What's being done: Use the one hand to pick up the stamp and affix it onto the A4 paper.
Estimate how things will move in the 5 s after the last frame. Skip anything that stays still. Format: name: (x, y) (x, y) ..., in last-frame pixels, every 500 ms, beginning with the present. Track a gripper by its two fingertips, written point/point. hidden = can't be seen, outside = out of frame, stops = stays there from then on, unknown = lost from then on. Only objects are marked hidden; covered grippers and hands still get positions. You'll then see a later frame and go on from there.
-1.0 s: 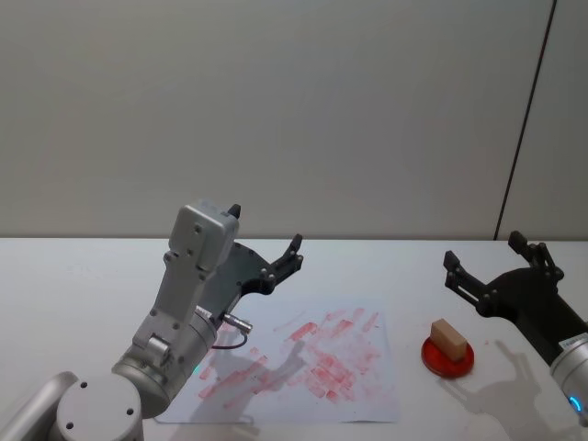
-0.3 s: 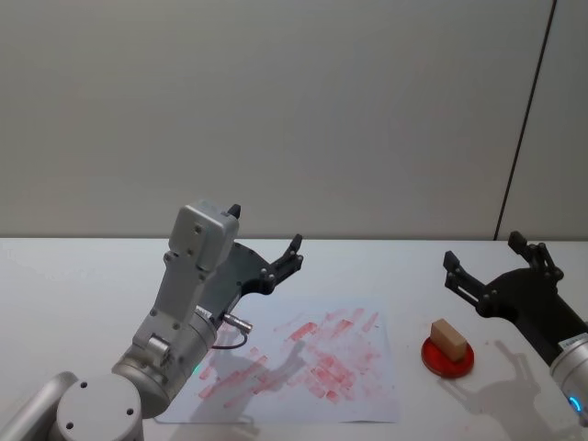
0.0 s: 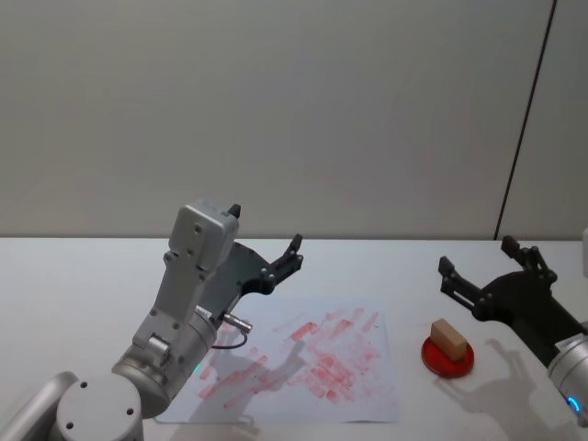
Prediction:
wooden block stamp: (448, 340) (448, 340) (448, 340) (448, 340) (448, 340) (443, 336) (429, 325) (407, 324) (384, 351) (380, 374) (380, 379)
robot's right gripper: (446, 264)/(505, 243) (434, 290)/(489, 266) (427, 318)/(479, 294) (424, 338)/(474, 314) (429, 344)/(468, 324) (441, 340)/(457, 331) (434, 324)/(445, 318) (403, 325)/(414, 318) (380, 353)/(390, 345) (376, 376)/(385, 368) (375, 387)/(385, 378)

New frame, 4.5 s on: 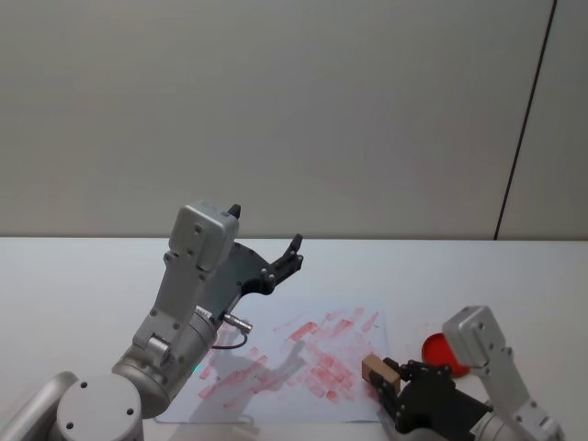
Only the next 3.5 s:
wooden block stamp: (380, 374) (380, 379) (379, 383) (395, 339) (427, 316) (436, 326) (445, 335) (450, 341)
robot's right gripper: (376, 376)/(385, 368) (375, 387)/(385, 378) (375, 389)/(385, 380) (391, 341)/(401, 333) (423, 318)/(434, 312) (441, 324)/(452, 318) (445, 334)/(456, 329) (440, 342)/(459, 331)

